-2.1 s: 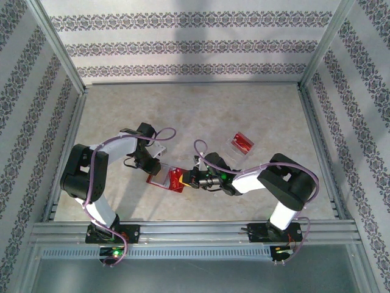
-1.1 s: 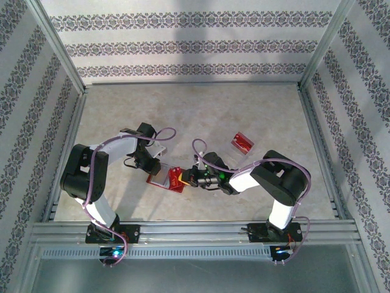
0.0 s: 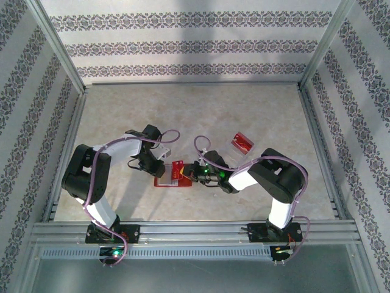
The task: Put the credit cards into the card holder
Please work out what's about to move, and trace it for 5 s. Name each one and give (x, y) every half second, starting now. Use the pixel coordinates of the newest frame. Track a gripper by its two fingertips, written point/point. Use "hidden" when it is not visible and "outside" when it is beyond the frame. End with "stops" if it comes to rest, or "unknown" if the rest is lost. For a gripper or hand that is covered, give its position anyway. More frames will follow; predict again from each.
red credit card: (178, 170) (178, 173) (177, 175) (177, 176) (176, 175) (174, 174) (171, 174) (168, 175) (165, 175) (162, 175) (160, 175)
robot's right gripper: (181, 172)/(181, 172) (182, 176)/(182, 176) (181, 176)/(181, 176) (179, 177)/(179, 178) (179, 176)/(179, 176) (178, 176)/(178, 176) (174, 176)/(176, 178) (172, 177)/(172, 177) (170, 177)/(170, 177) (167, 176)/(167, 176) (164, 176)/(166, 177)

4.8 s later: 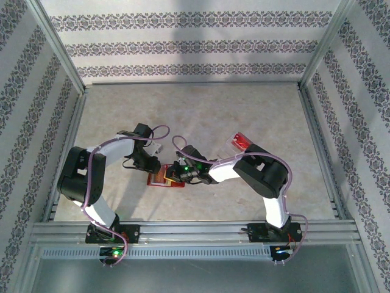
red credit card: (160, 175) (160, 175) (159, 175) (159, 175) (158, 175) (158, 174) (157, 174) (159, 174) (163, 174) (168, 175) (170, 175)
red leather card holder: (166, 175) (166, 175) (166, 176) (165, 176) (165, 176) (165, 175) (164, 175) (166, 176) (169, 176) (175, 176) (177, 176)
robot's left gripper: (153, 171)/(157, 173) (153, 171)/(157, 173) (153, 171)/(157, 172) (152, 170)/(157, 171) (146, 163)/(157, 165) (144, 168)/(156, 170) (147, 169)/(158, 169) (151, 170)/(160, 169) (156, 167)/(163, 166) (166, 168)/(172, 166) (168, 168)/(174, 166)
robot's right gripper: (165, 177)/(166, 177) (165, 176)/(168, 177) (167, 177)/(167, 178) (164, 177)/(165, 177) (168, 173)/(173, 174) (176, 171)/(184, 172) (177, 176)/(184, 177) (178, 176)/(186, 177) (179, 176)/(183, 176) (185, 175)/(185, 175) (184, 172)/(193, 173)

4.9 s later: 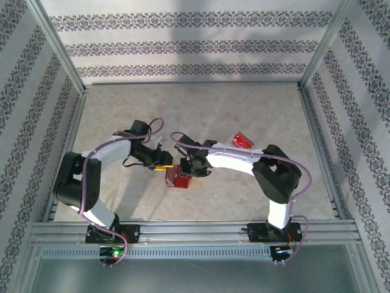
robot's left gripper: (168, 168)/(174, 166) (168, 168)/(174, 166) (169, 168)/(173, 166) (169, 168)/(174, 166) (177, 169)/(181, 168) (187, 176)/(191, 174) stops
robot's right gripper: (185, 173)/(192, 173) (181, 174)/(191, 174) (179, 174)/(190, 174) (187, 176)/(192, 176) (193, 177)/(199, 178) (197, 177)/(203, 179) (201, 181)/(204, 182) (189, 180)/(189, 180) (189, 182)/(194, 184) (185, 185)/(185, 185) (184, 187)/(184, 187)

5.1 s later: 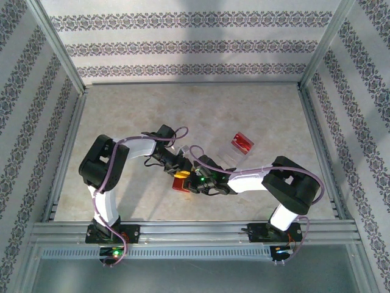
robot's left gripper: (188, 176)/(192, 174) (175, 171)/(182, 170) (174, 176)/(178, 176) (176, 177)/(178, 177) (176, 177)/(178, 177) (176, 177)/(178, 177) (176, 177)/(178, 177) (176, 177)/(179, 177) stops
robot's right gripper: (184, 187)/(184, 187) (184, 186)/(184, 187) (183, 186)/(184, 187) (185, 186)/(186, 186) (198, 173)/(199, 174) (189, 176)/(189, 177) (186, 176)/(186, 177) (184, 177)/(184, 177) (187, 179)/(187, 179) (191, 179)/(191, 179) (189, 174)/(190, 175)

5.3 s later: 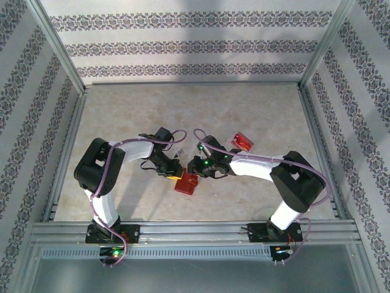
robot's right gripper: (188, 171)/(192, 173) (190, 176)/(193, 177) (189, 176)/(192, 177) (190, 179)/(194, 179) (190, 177)/(195, 178) (191, 182)/(192, 182) stops

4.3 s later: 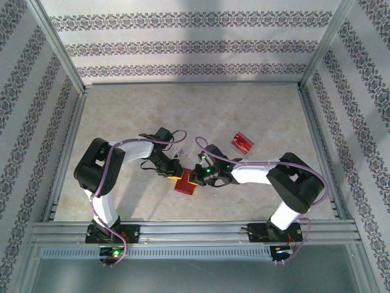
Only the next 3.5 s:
robot's left gripper: (179, 179)/(181, 179) (179, 179)/(181, 179) (178, 179)/(182, 179) (177, 177)/(183, 177) (162, 163)/(176, 168) (142, 150)/(160, 157) (127, 144)/(146, 149) (126, 137)/(145, 142)
robot's right gripper: (190, 181)/(190, 181) (189, 181)/(189, 181) (191, 181)/(191, 181) (198, 175)/(203, 177) (199, 180)/(206, 182) (191, 173)/(196, 174) (202, 154)/(211, 155) (240, 142)/(261, 144)

